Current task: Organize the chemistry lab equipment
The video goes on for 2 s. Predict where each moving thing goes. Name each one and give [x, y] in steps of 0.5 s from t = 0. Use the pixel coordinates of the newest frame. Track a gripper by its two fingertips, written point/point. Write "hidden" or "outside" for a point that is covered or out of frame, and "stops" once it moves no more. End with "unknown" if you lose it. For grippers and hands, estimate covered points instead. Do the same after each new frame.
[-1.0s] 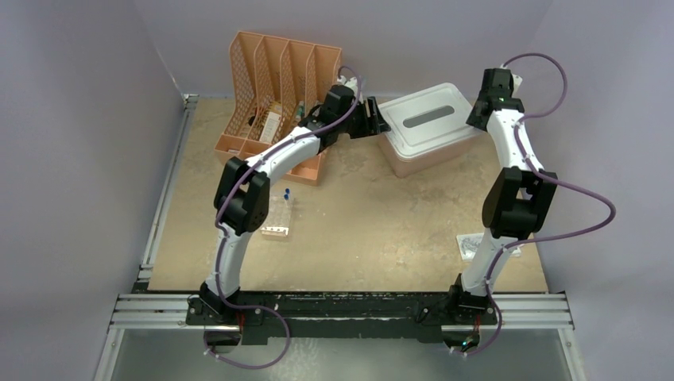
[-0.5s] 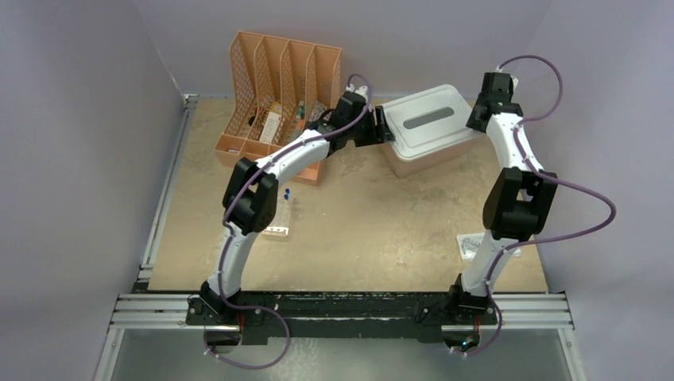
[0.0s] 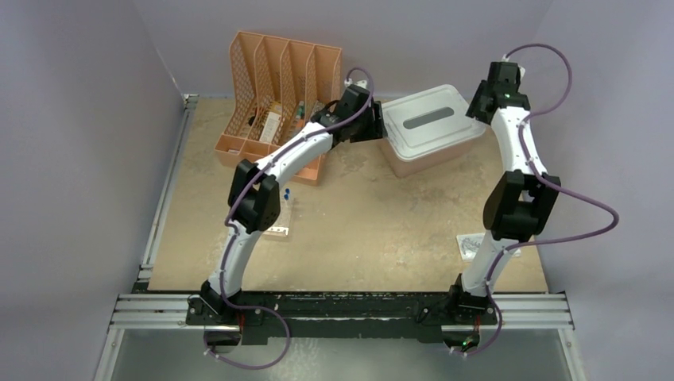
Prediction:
robot's left gripper: [370, 137]/[386, 134] [329, 112]/[353, 110] [253, 157]/[280, 152] [208, 170]/[241, 158] [194, 162]/[228, 148]
robot's right gripper: [476, 115]/[493, 121] [483, 115]/[509, 126] [469, 154]/[501, 167] [482, 144]/[515, 159] [492, 141]/[526, 158]

